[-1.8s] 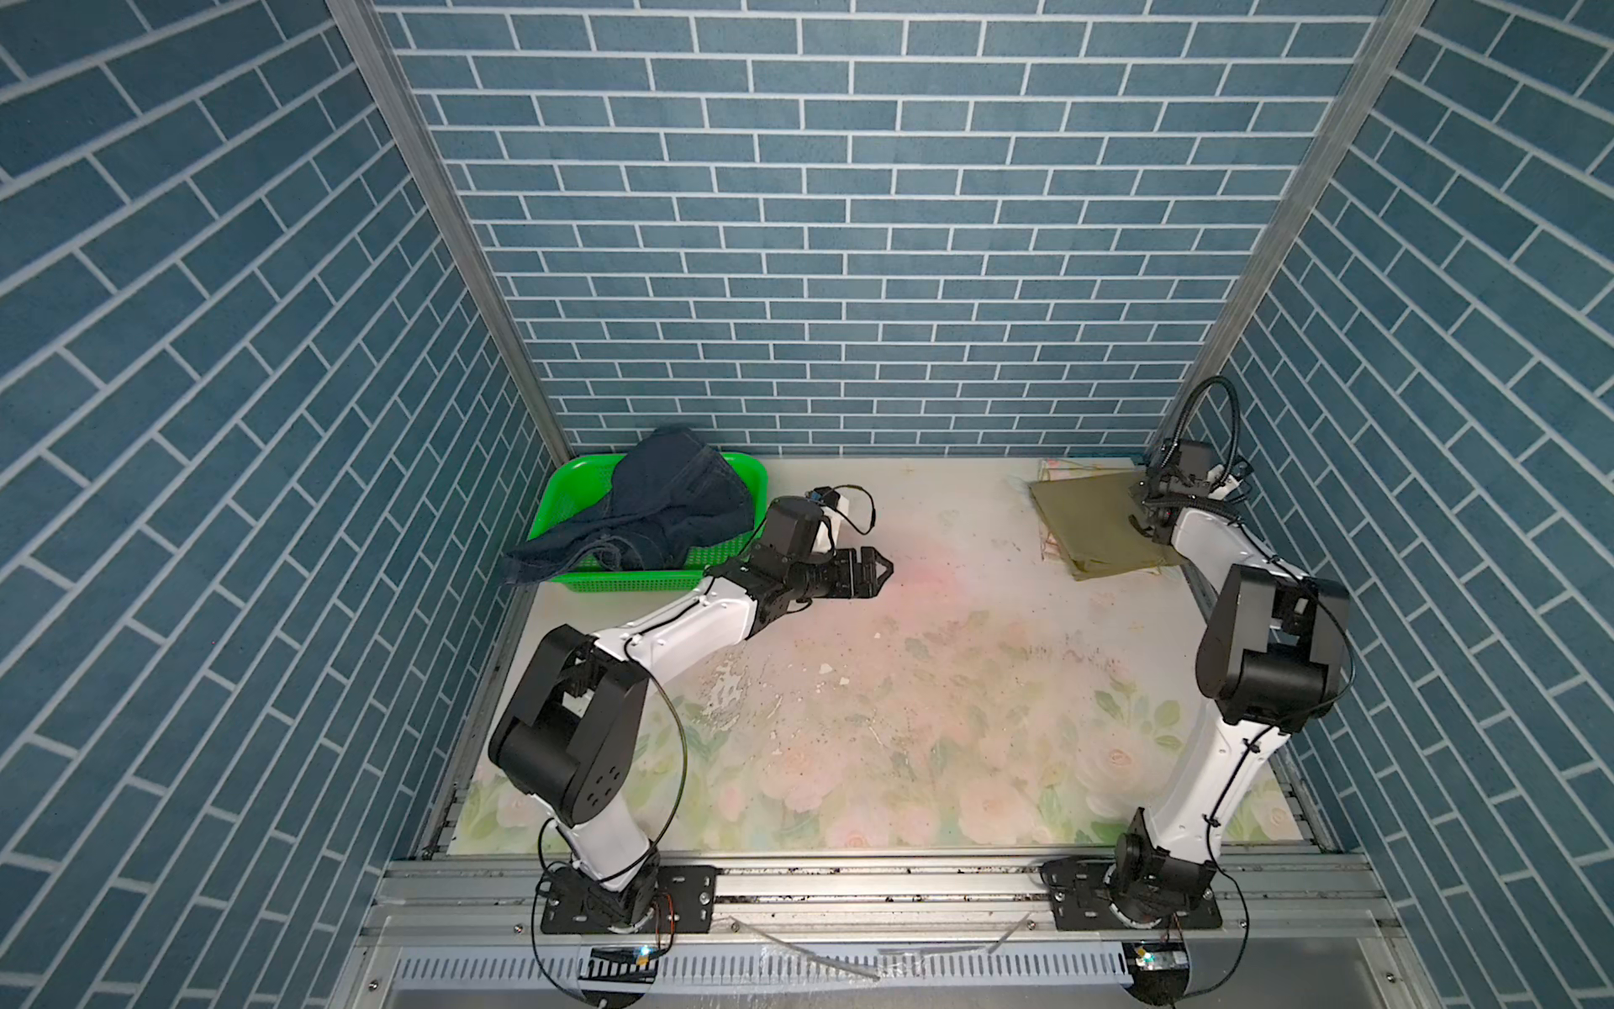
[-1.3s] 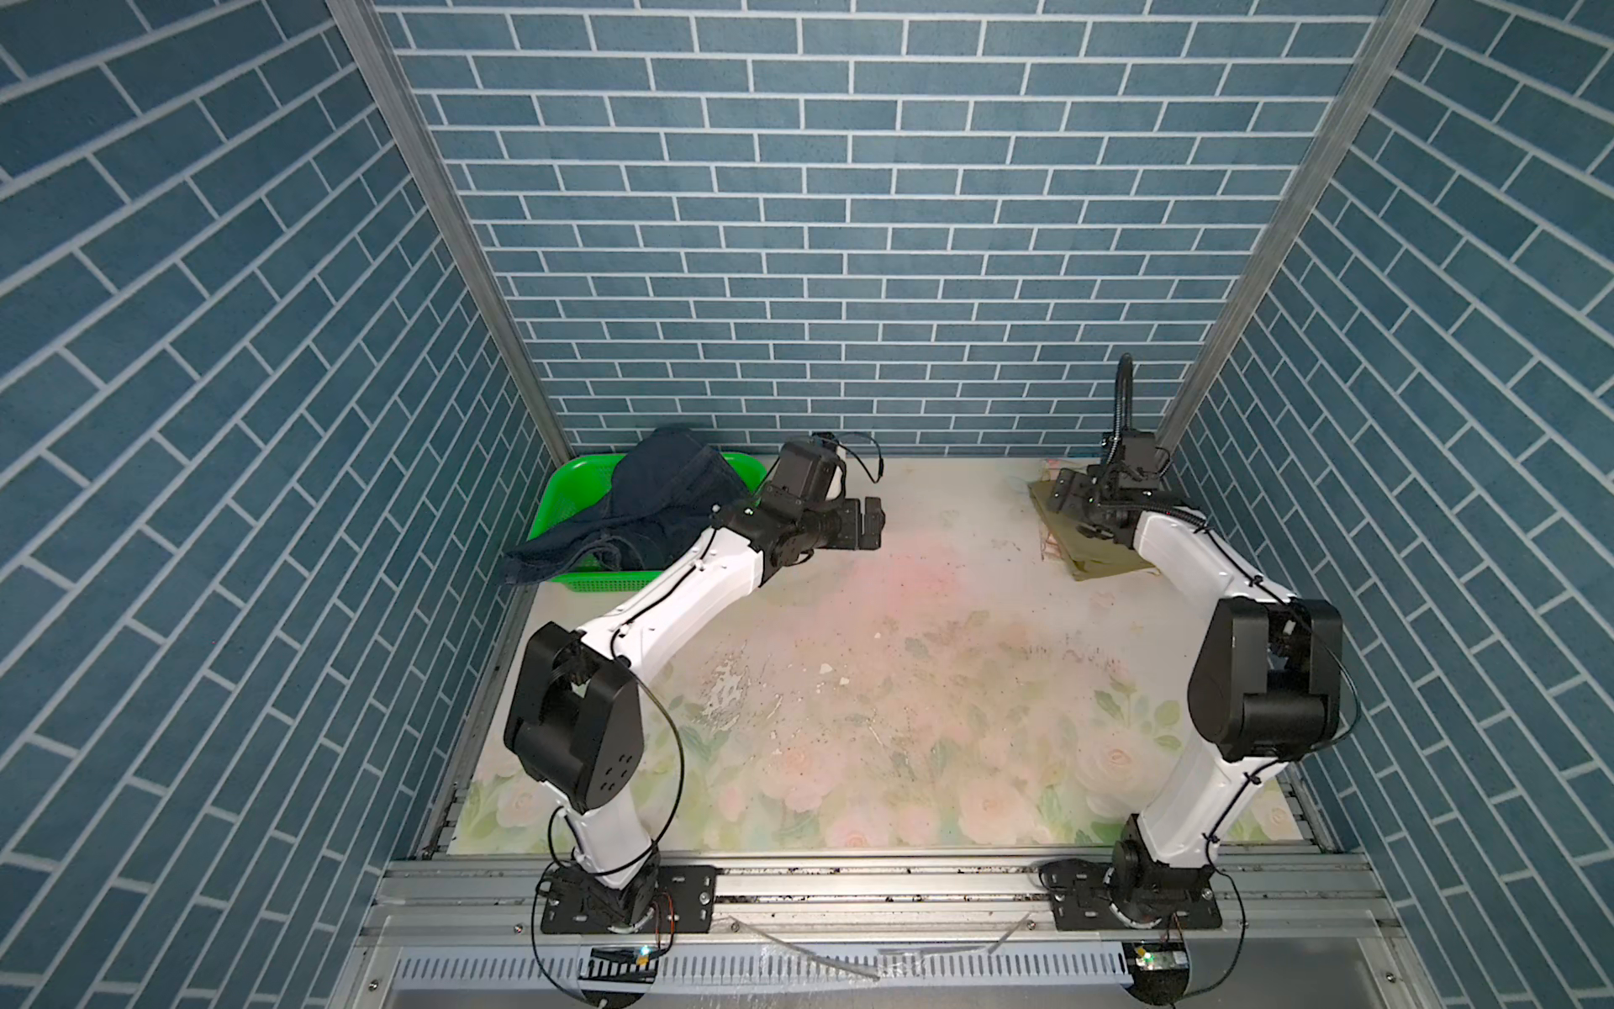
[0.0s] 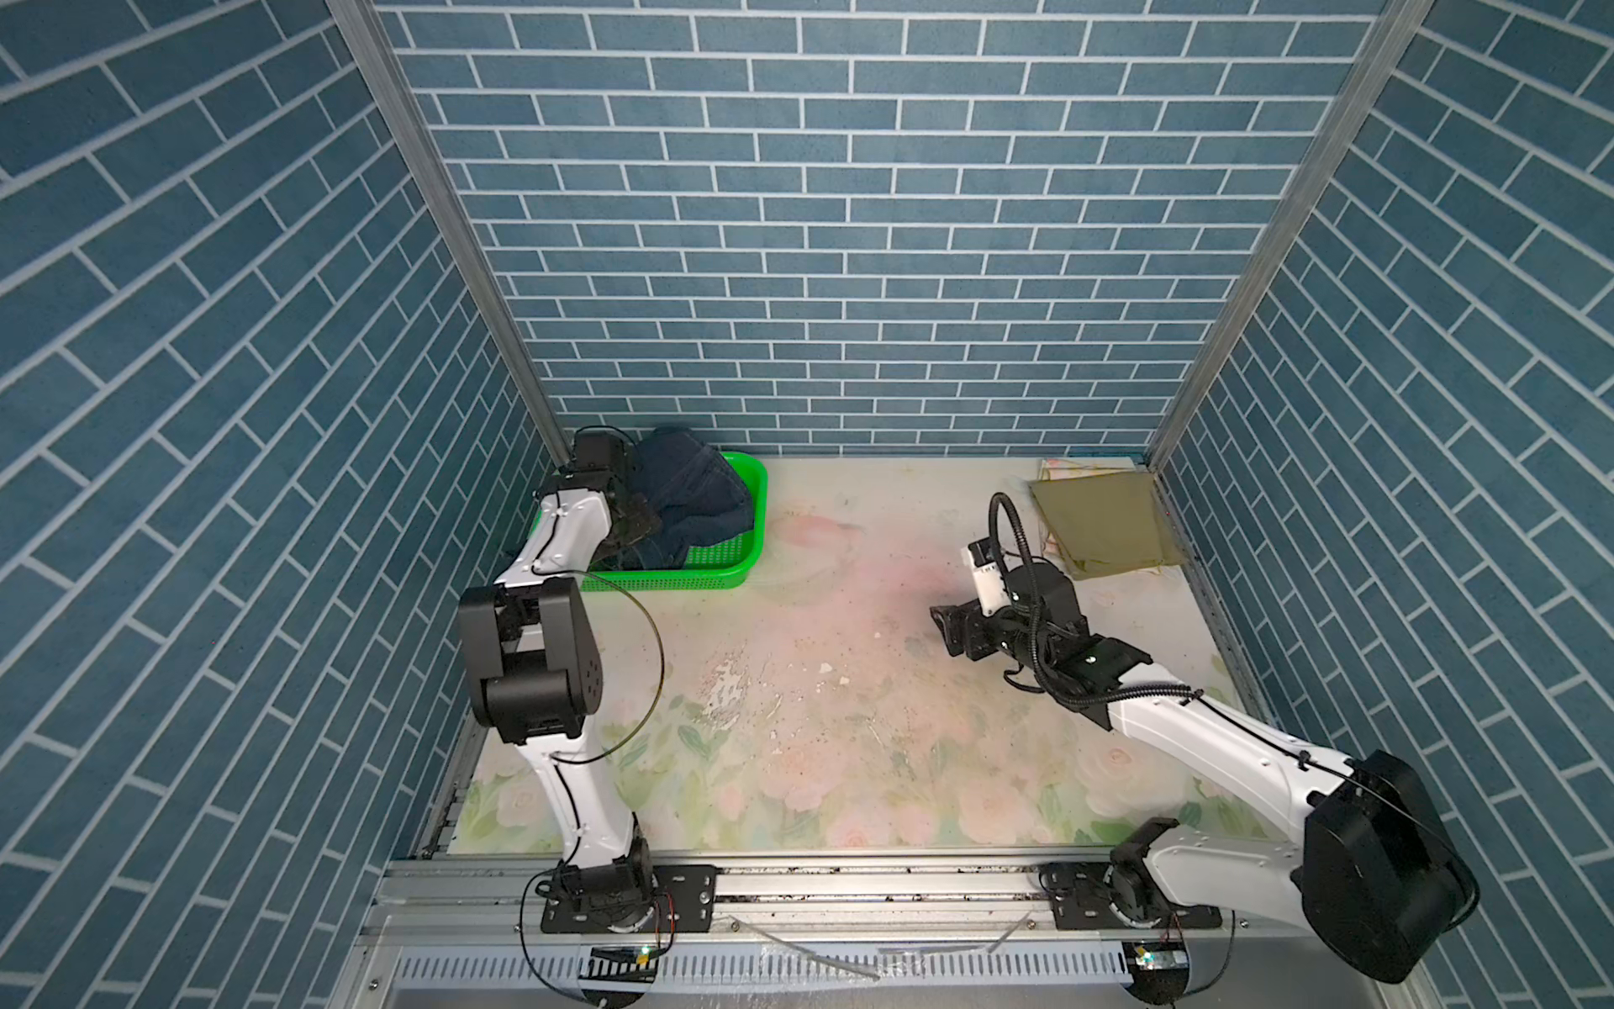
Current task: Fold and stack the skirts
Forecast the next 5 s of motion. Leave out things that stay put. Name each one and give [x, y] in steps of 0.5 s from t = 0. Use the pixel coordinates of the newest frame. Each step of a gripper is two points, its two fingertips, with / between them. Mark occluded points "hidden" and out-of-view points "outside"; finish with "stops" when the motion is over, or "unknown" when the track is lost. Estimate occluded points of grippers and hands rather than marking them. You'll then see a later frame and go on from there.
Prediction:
dark blue denim skirt: [658, 507] [663, 502] [651, 489] [780, 459] [903, 487] [898, 550] [892, 613] [890, 637] [894, 636] [907, 640] [918, 647]
robot's left gripper: [585, 559]/[639, 529] [602, 541]/[607, 537] [608, 446]/[617, 441] [754, 352]/[765, 351] [840, 511]/[868, 511] [802, 558]/[860, 561] [767, 556]/[823, 560] [753, 570]/[810, 569] [753, 602]/[811, 594] [768, 608]/[822, 595] [789, 546]/[840, 534]
robot's right gripper: [934, 610]/[980, 592] [948, 605]/[996, 588] [958, 602]/[1008, 587] [1002, 590]/[1054, 593] [1055, 590]/[1111, 604] [1021, 615]/[1074, 622] [990, 627]/[1041, 627] [956, 645]/[999, 639] [981, 586]/[983, 586] [1000, 565]/[1002, 564] [1013, 567]/[1015, 566]

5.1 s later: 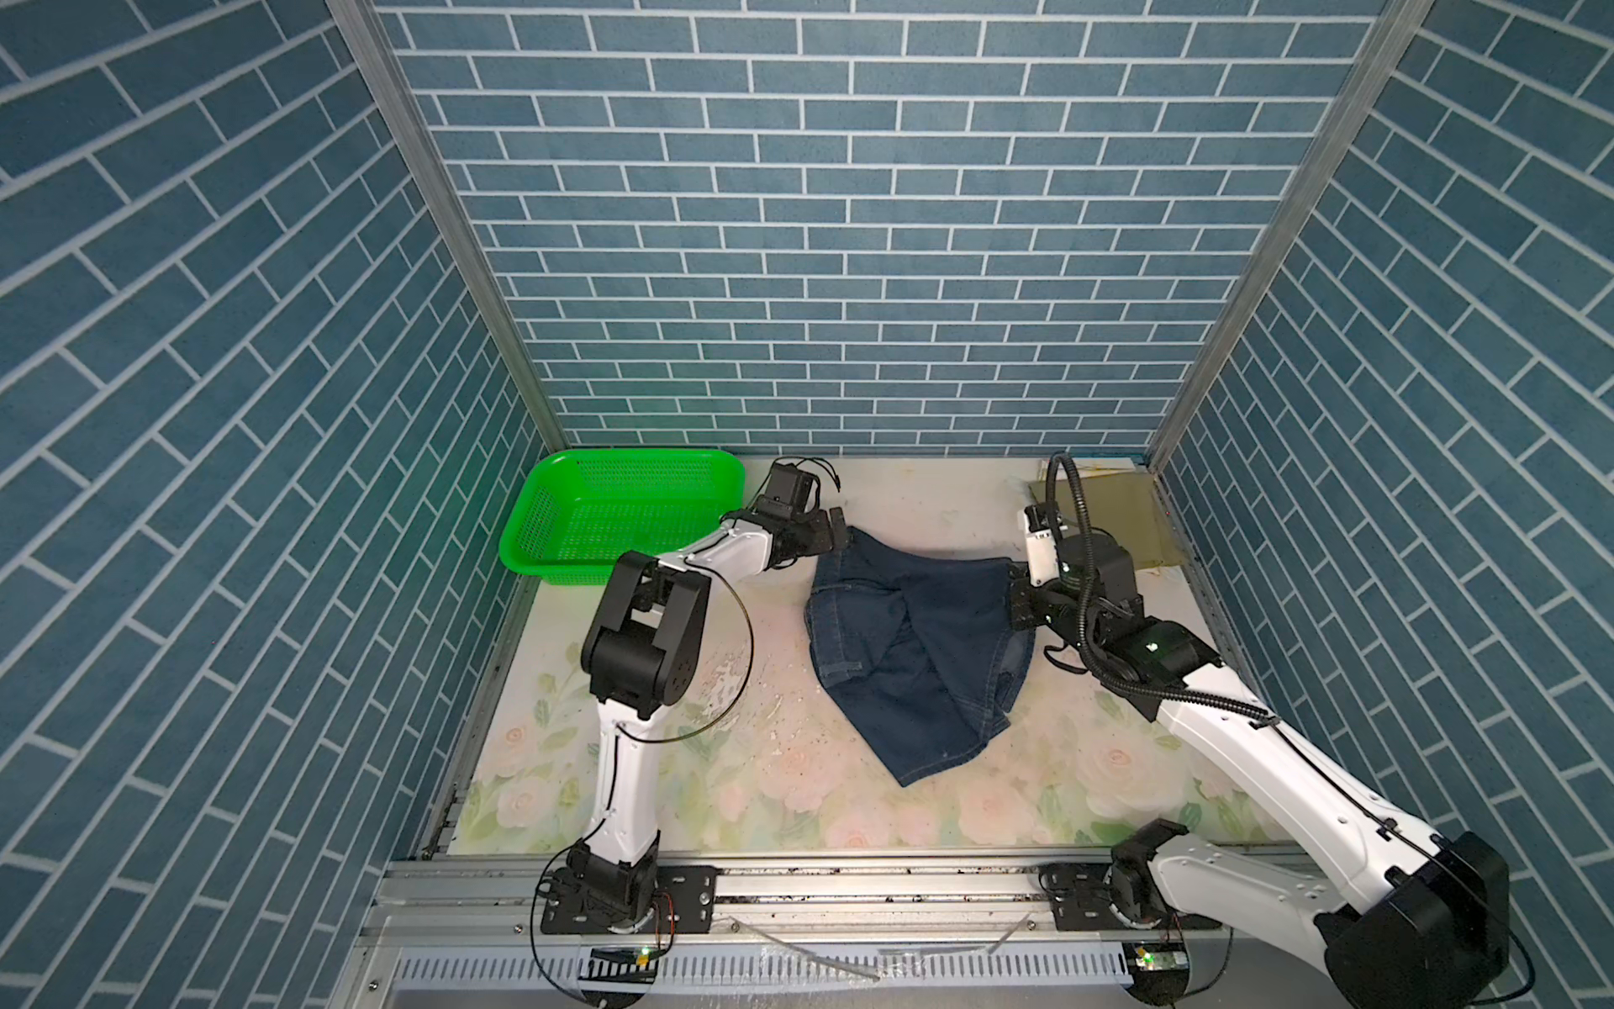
dark blue denim skirt: [920, 648] [920, 648] [920, 648] [920, 648] [887, 533] [899, 475] [923, 432] [928, 482] [913, 603] stops
robot's left gripper: [795, 542]/[845, 530] [819, 531]/[862, 522] [819, 540]/[847, 535] [828, 539]/[832, 538] [792, 415]/[797, 414] [739, 439]/[743, 438] [779, 390]/[783, 389] [783, 469]/[789, 469] [732, 571]/[784, 568] [766, 650]/[819, 651] [748, 691]/[798, 693]
robot's right gripper: [1010, 567]/[1012, 566] [1002, 572]/[1004, 572] [998, 567]/[1000, 567] [1004, 558]/[1006, 558] [1041, 485]/[1043, 484] [1136, 447]/[1138, 446] [1101, 371]/[1103, 371] [1093, 478]/[1095, 477] [1044, 581]/[1101, 581] [1005, 644]/[1051, 652] [1016, 709]/[1044, 717]

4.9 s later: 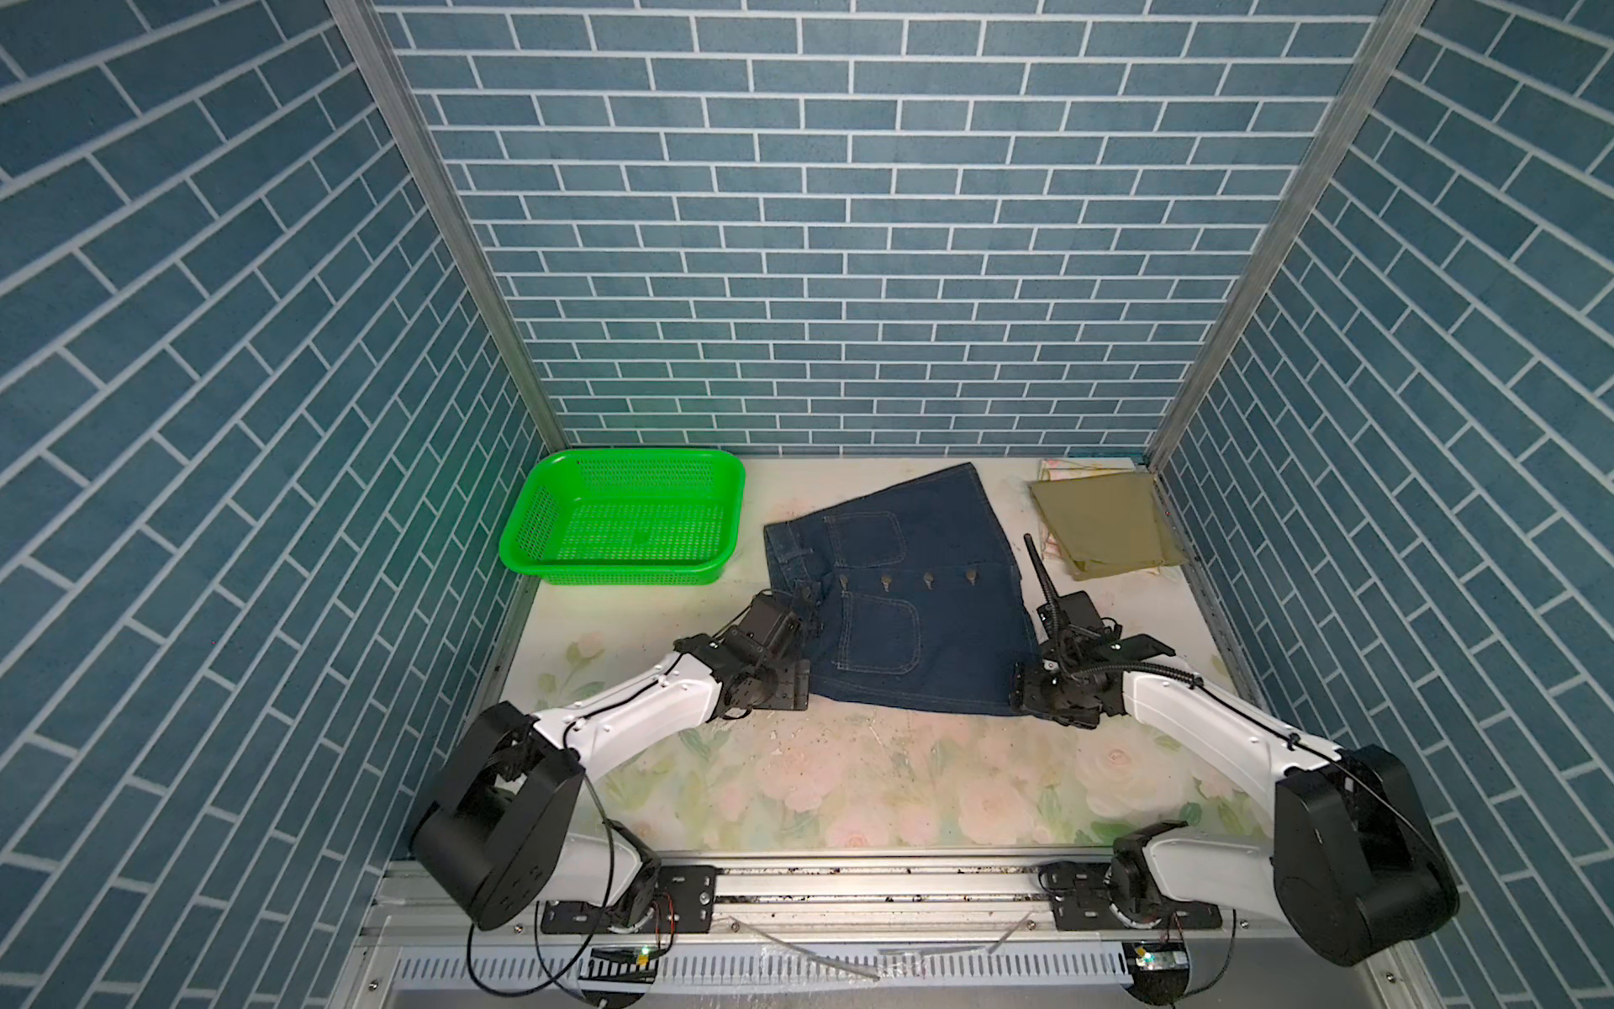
robot's left gripper: [749, 685]/[802, 687] [755, 690]/[760, 690] [738, 667]/[781, 668] [790, 564]/[847, 568] [763, 538]/[811, 533] [756, 538]/[798, 532] [764, 540]/[794, 535] [782, 535]/[788, 534] [784, 529]/[788, 528] [787, 520]/[792, 520] [773, 601]/[814, 600]
robot's right gripper: [1009, 699]/[1052, 710] [1045, 703]/[1048, 704] [1043, 665]/[1089, 677] [998, 554]/[1043, 562] [977, 486]/[1012, 489] [958, 457]/[989, 460] [954, 468]/[978, 474] [958, 467]/[958, 467] [970, 446]/[970, 446] [993, 460]/[994, 460] [1015, 596]/[1047, 599]

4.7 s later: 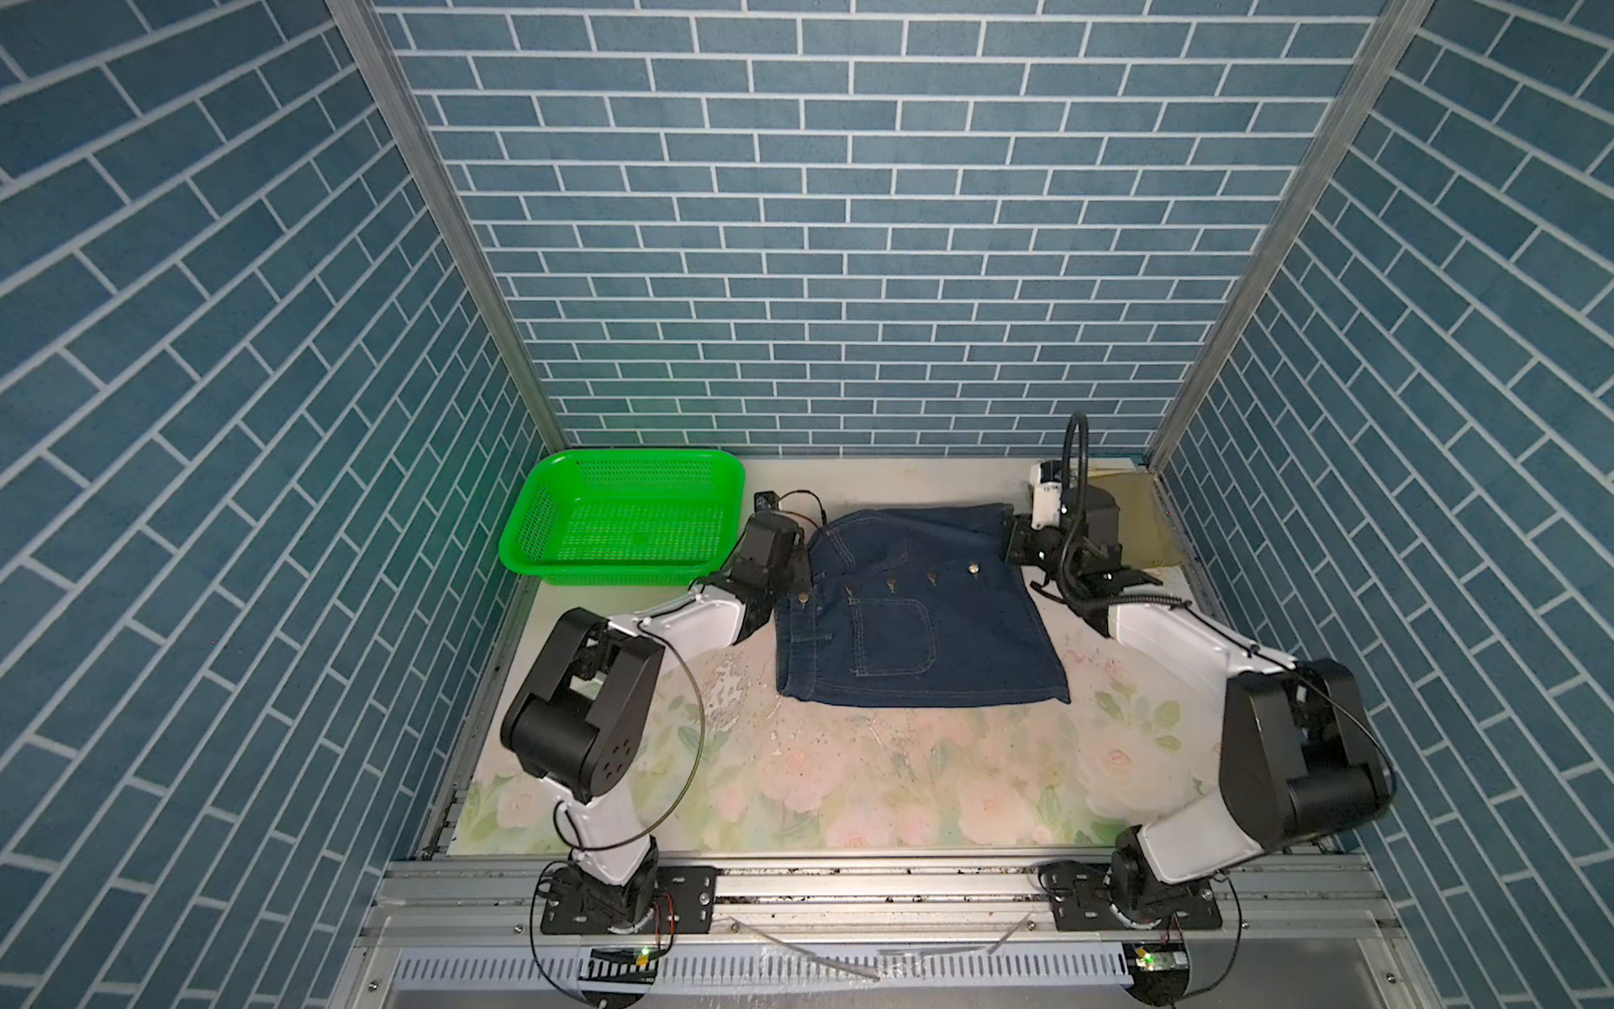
dark blue denim skirt: [918, 610] [925, 628] [925, 628] [925, 628] [925, 626] [925, 630] [923, 641] stops
robot's left gripper: [789, 554]/[795, 554] [766, 602]/[811, 598] [756, 613]/[804, 593] [783, 590]/[809, 577] [788, 576]/[790, 576] [778, 610]/[779, 609] [754, 652]/[793, 641] [773, 649]/[808, 635] [792, 626]/[793, 626] [788, 576]/[790, 576] [786, 696]/[788, 696]
robot's right gripper: [1001, 519]/[1002, 519] [1030, 599]/[1064, 607] [999, 609]/[1029, 619] [1012, 615]/[1013, 616] [1031, 582]/[1032, 582] [1056, 584]/[1058, 585] [1039, 628]/[1078, 643] [1033, 633]/[1063, 645] [1039, 621]/[1040, 621] [1060, 557]/[1061, 557] [1062, 680]/[1064, 680]

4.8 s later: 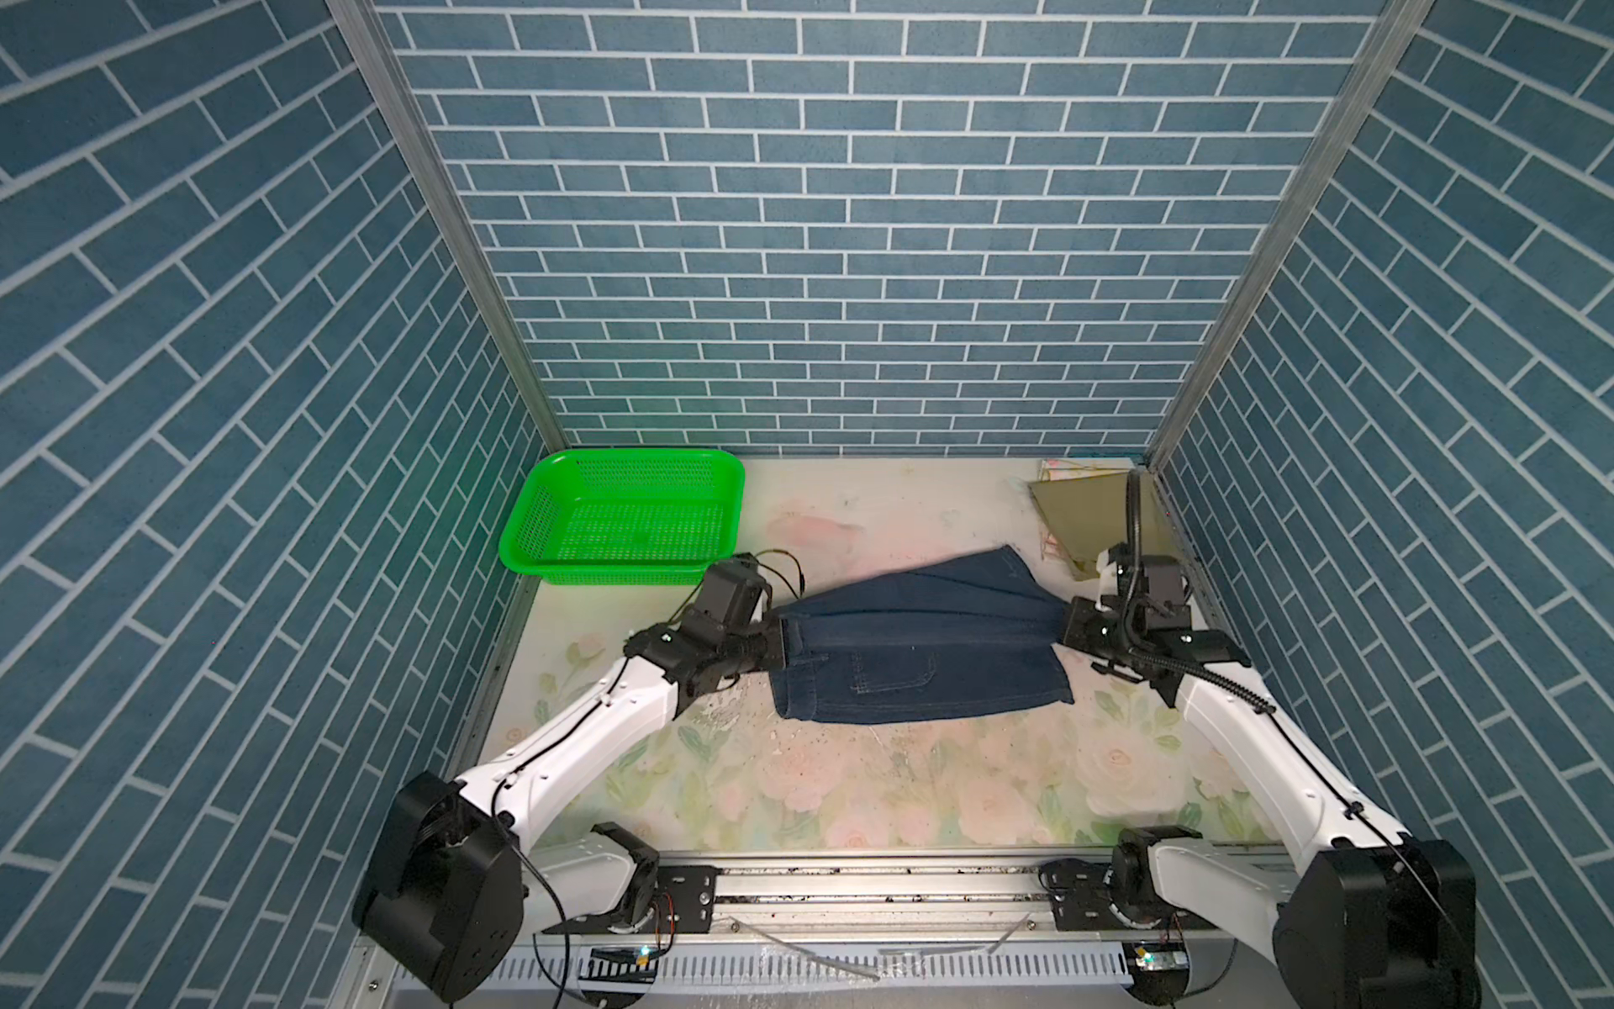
robot's left gripper: [781, 639]/[783, 639] [787, 695]/[788, 695] [793, 658]/[795, 658] [781, 710]/[803, 710] [791, 639]/[834, 642] [792, 630]/[833, 636] [794, 640]/[830, 646] [799, 636]/[834, 641] stops
robot's right gripper: [1067, 620]/[1069, 620] [1057, 687]/[1058, 688] [1077, 643]/[1078, 643] [1058, 675]/[1091, 690] [1033, 599]/[1066, 613] [957, 573]/[983, 584] [994, 569]/[1019, 582] [1022, 559]/[1055, 570] [1022, 590]/[1022, 590] [1039, 578]/[1041, 578] [1044, 560]/[1076, 566]

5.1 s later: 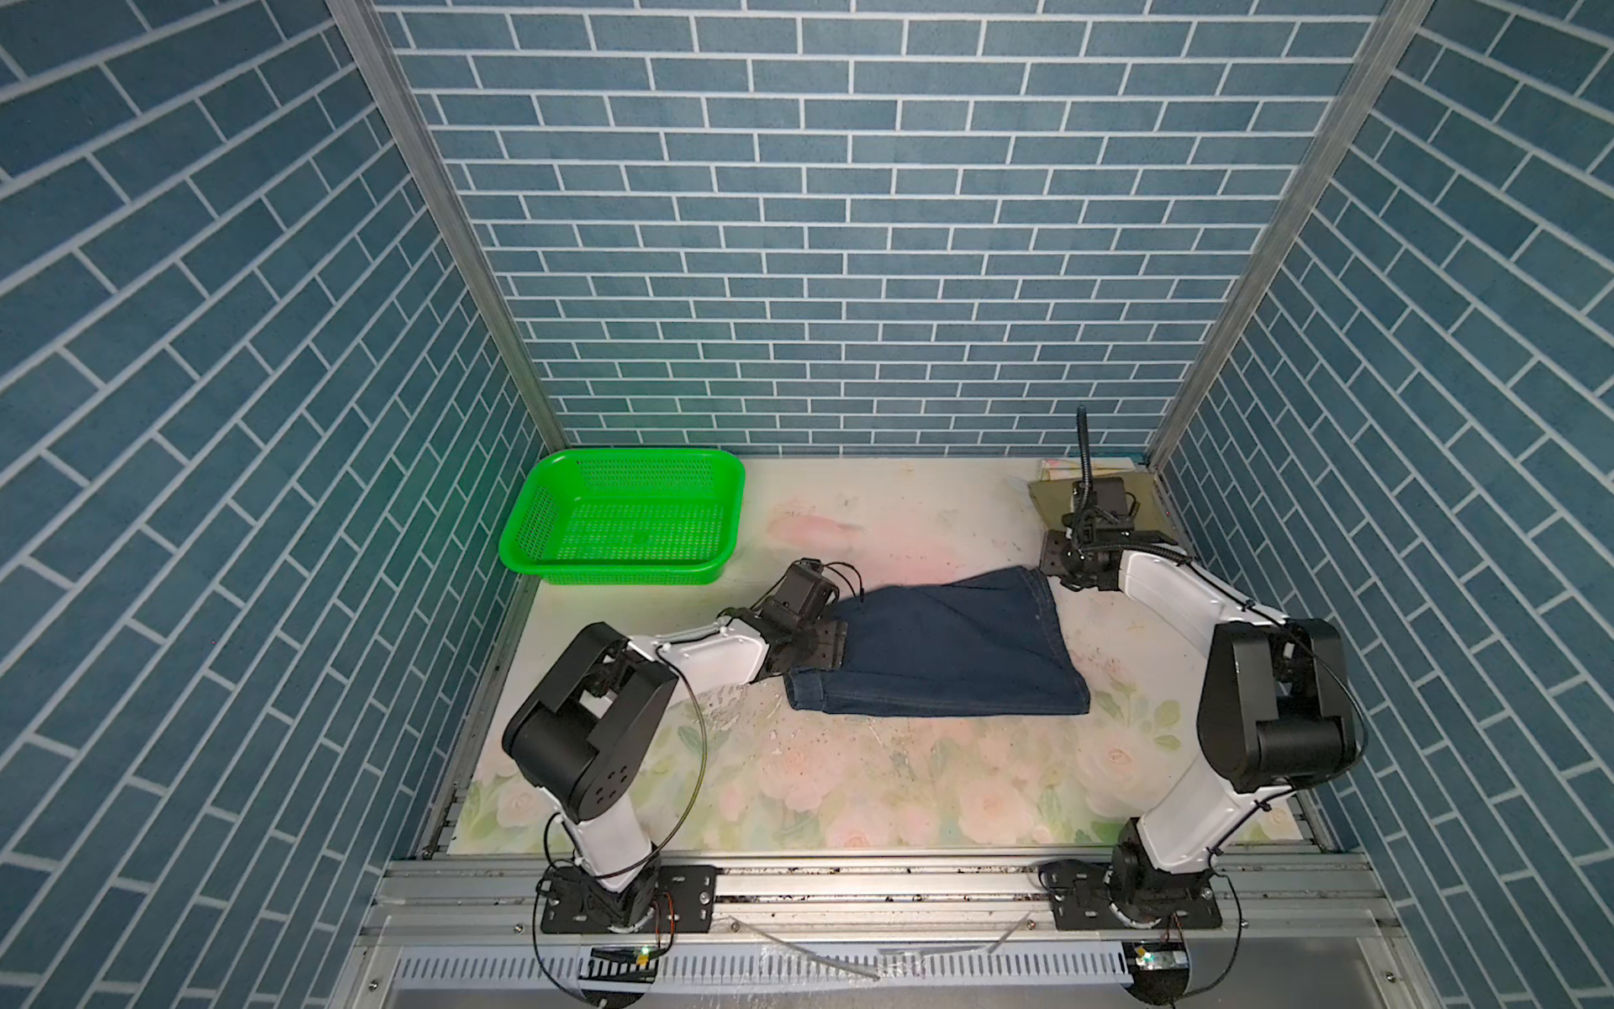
dark blue denim skirt: [938, 648] [938, 648] [938, 648] [930, 651] [897, 653] [893, 653] [910, 656] stops
robot's left gripper: [798, 635]/[841, 641] [759, 662]/[815, 654] [777, 659]/[823, 648] [798, 648]/[801, 648] [752, 627]/[757, 627] [811, 579]/[816, 581] [904, 602]/[908, 604] [949, 615]/[955, 616] [942, 607]/[1000, 610] [855, 583]/[913, 583] [829, 603]/[887, 603]
robot's right gripper: [1044, 556]/[1077, 562] [1015, 595]/[1053, 599] [1018, 602]/[1056, 607] [1024, 619]/[1063, 624] [1015, 629]/[1051, 636] [978, 650]/[1000, 659] [969, 643]/[974, 646] [969, 645]/[975, 648] [997, 639]/[1023, 655] [995, 645]/[1029, 660] [966, 648]/[995, 658]

